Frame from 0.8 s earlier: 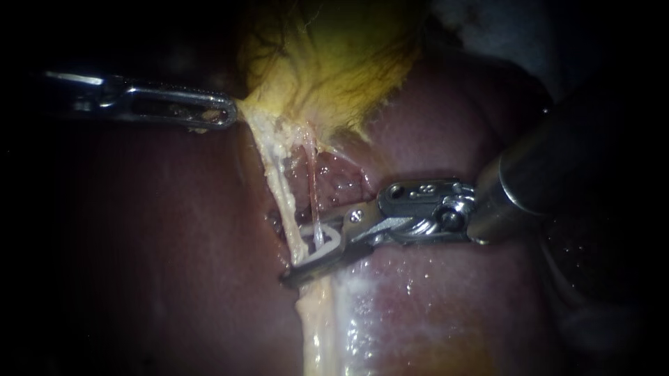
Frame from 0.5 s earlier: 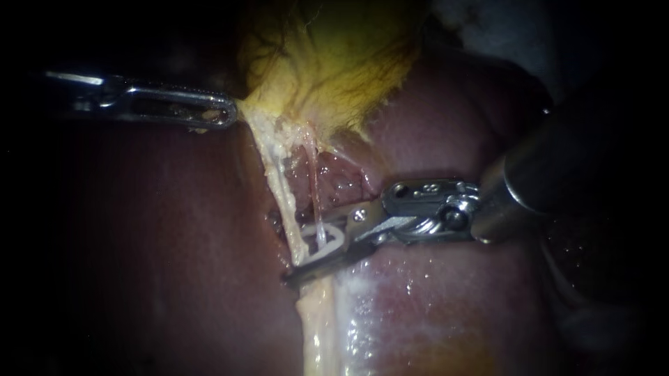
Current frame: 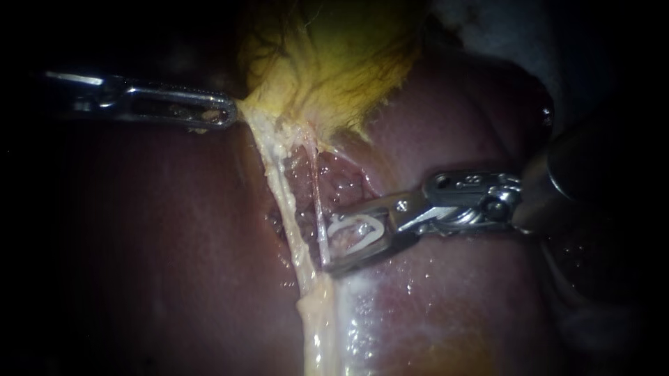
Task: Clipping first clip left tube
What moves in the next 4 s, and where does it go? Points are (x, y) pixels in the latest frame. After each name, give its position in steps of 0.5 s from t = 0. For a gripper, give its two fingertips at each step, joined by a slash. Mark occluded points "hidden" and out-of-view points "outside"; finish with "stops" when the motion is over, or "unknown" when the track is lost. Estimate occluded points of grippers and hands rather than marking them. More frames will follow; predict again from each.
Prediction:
white surgical clip: (354, 234) (376, 231) (347, 258) (339, 256) (336, 245) (316, 247) (309, 269) (303, 278) (297, 282)
right gripper: (329, 219)/(326, 270) (347, 212)/(344, 272) (314, 243)/(329, 303) (307, 243)/(321, 298) (304, 232)/(319, 283) (286, 239)/(300, 287) (275, 263)/(297, 313) (269, 277)/(286, 316) (263, 285)/(275, 312)

